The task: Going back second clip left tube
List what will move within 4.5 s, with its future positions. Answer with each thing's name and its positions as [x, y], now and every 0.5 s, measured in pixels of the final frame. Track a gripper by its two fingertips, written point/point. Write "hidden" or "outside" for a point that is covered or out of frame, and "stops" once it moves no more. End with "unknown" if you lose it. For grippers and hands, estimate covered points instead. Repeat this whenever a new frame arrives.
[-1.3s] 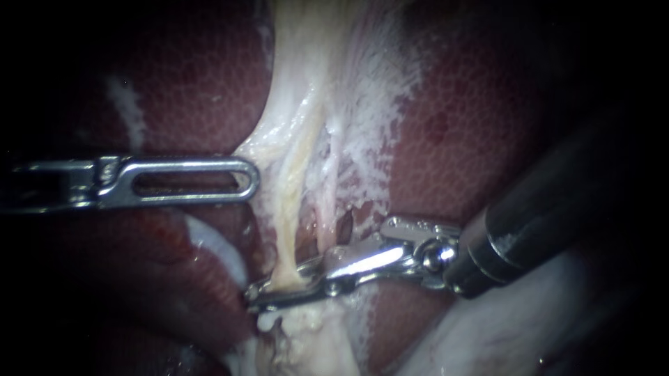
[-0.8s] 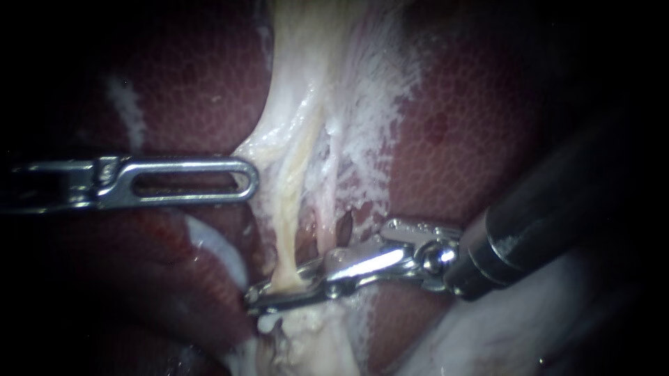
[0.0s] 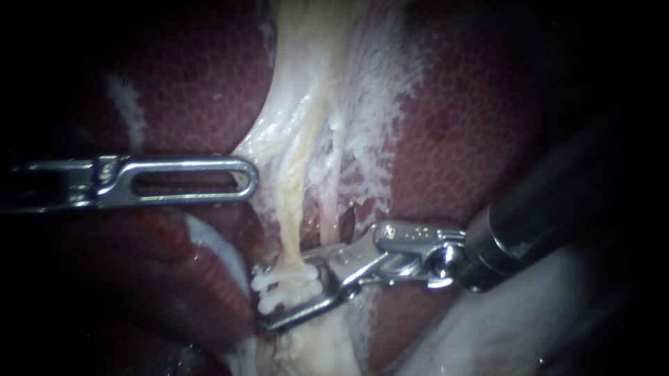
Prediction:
white surgical clip: [285, 277] [282, 277] [281, 277] [287, 275] [290, 275] [292, 276] [292, 277] [294, 276] [302, 275] [309, 273]
white surgical clip: [286, 297] [283, 297] [282, 296] [288, 295] [289, 295] [291, 295] [292, 296] [293, 295] [300, 294] [306, 292]
yellowish tissue tube: [292, 200] [290, 200] [290, 199] [293, 197] [293, 197] [294, 197] [294, 197] [296, 197] [309, 196] [322, 194]
left gripper: [256, 174]/[256, 182] [257, 174]/[257, 182] [257, 175]/[257, 182] [257, 175]/[257, 183] [256, 175]/[256, 183] [255, 175]/[255, 183] [254, 174]/[254, 182] [256, 173]/[256, 181] [276, 172]/[276, 180] [296, 172]/[296, 179]
right gripper: [254, 269]/[262, 329] [249, 265]/[259, 330] [245, 262]/[257, 329] [250, 256]/[264, 324] [282, 238]/[292, 308] [323, 217]/[331, 288] [394, 179]/[407, 256] [427, 160]/[441, 240] [422, 165]/[435, 246] [420, 167]/[433, 247]

